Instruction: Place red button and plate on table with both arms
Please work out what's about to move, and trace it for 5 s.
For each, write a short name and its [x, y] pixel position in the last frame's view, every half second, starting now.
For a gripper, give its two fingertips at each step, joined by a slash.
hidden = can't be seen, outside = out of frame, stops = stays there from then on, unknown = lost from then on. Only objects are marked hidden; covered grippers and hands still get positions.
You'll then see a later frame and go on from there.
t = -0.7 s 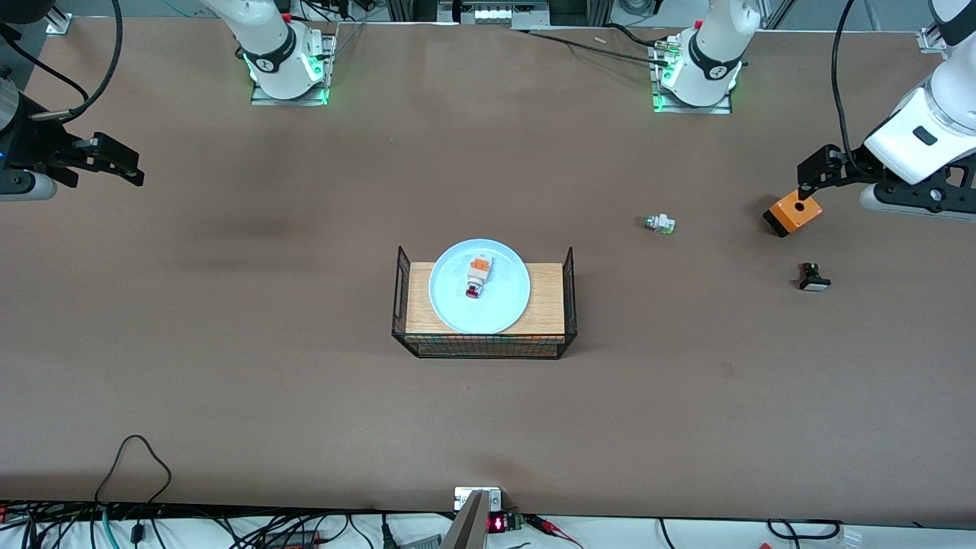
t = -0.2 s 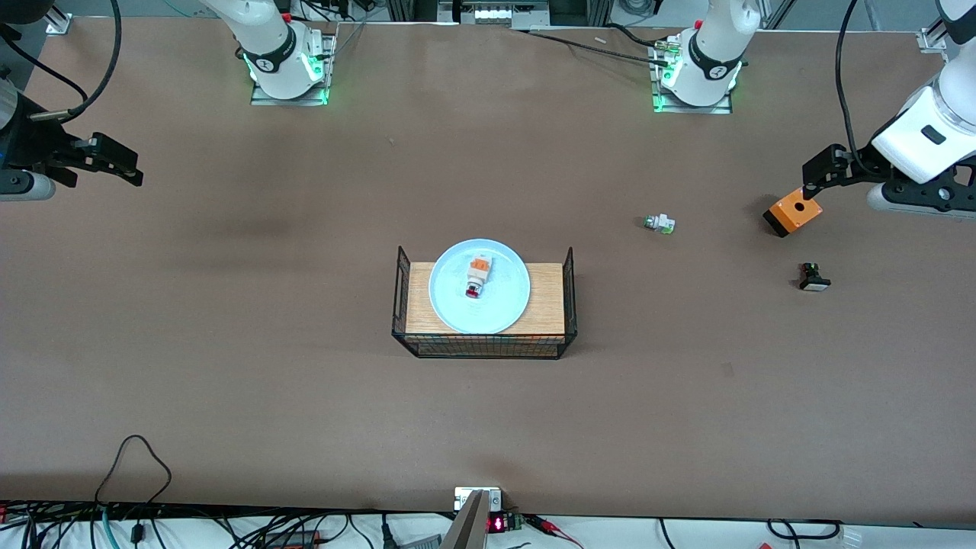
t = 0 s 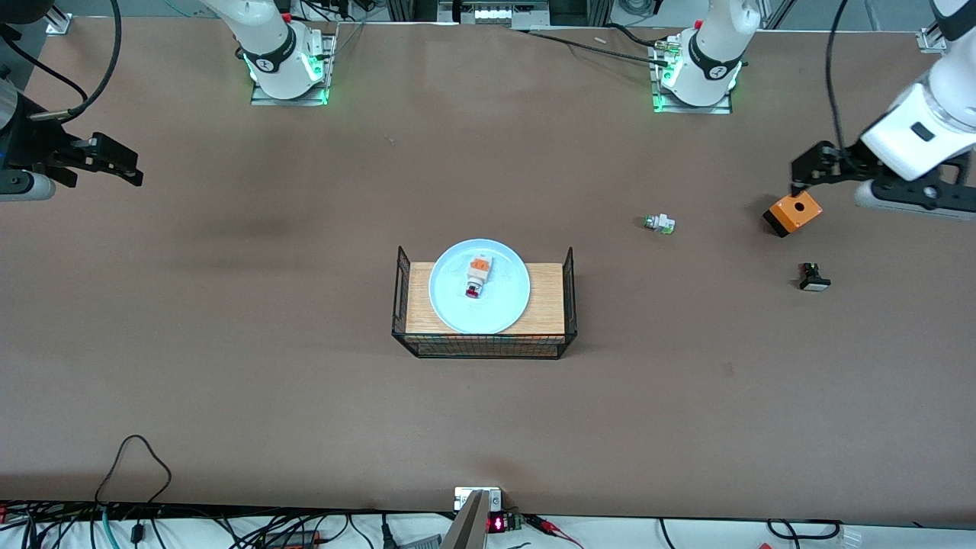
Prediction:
red button with white and orange body: [477, 276] [477, 276] [477, 276] [477, 276] [477, 276] [478, 276] [521, 267] [642, 263] [733, 285] [734, 291] [713, 284]
robot's left gripper: [791, 192]/[852, 201] [613, 180]/[668, 190] [504, 218]/[558, 221] [451, 268]/[502, 269] [455, 270]/[501, 272] [466, 270]/[487, 271] [489, 259]/[511, 258] [637, 246]/[663, 246] [742, 268]/[764, 276] [723, 276]/[739, 286] [707, 274]/[727, 286]
robot's right gripper: [77, 181]/[137, 180] [74, 184]/[135, 183] [75, 188]/[136, 186] [73, 192]/[135, 190] [75, 189]/[136, 188] [75, 189]/[136, 188] [75, 188]/[136, 188] [75, 188]/[136, 188] [102, 183]/[158, 188] [295, 174]/[338, 201] [405, 225]/[434, 259]

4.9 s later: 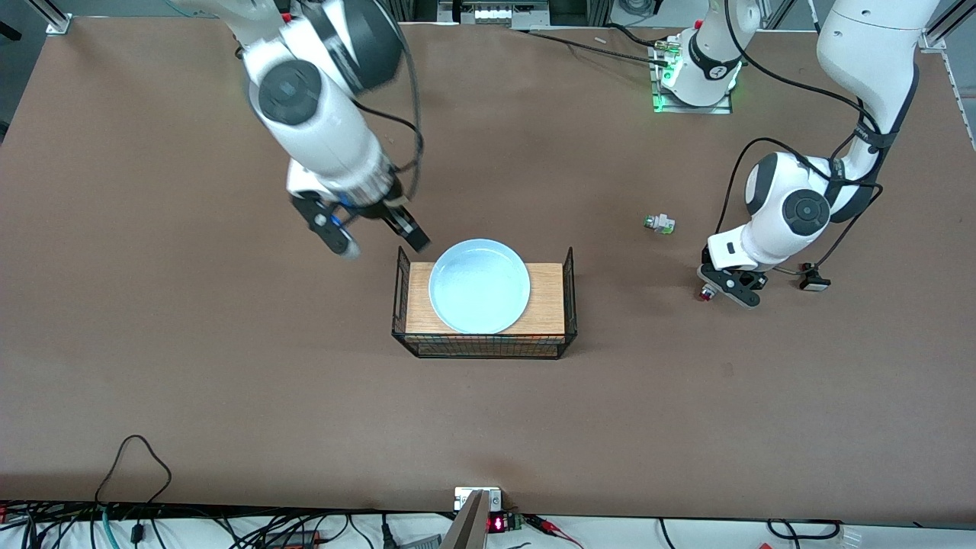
light blue plate: [479, 287] [479, 287] [479, 287] [479, 291] [484, 275] [437, 253] [333, 261] [247, 262] [249, 270] [262, 275] [264, 274]
robot's left gripper: [709, 273]/[724, 283] [719, 262]/[756, 285] [752, 223]/[804, 233] [821, 184]/[886, 187] [818, 191]/[881, 201] [814, 188]/[876, 198] [816, 190]/[878, 202] [809, 203]/[871, 216] stops
robot's right gripper: [385, 209]/[417, 243] [428, 243]/[455, 276] [439, 250]/[455, 272] [448, 261]/[449, 262] [451, 250]/[452, 251] [435, 190]/[436, 190] [289, 225]/[290, 226] [188, 252]/[189, 253] [196, 267]/[197, 267] [219, 274]/[221, 274] [188, 272]/[216, 271]

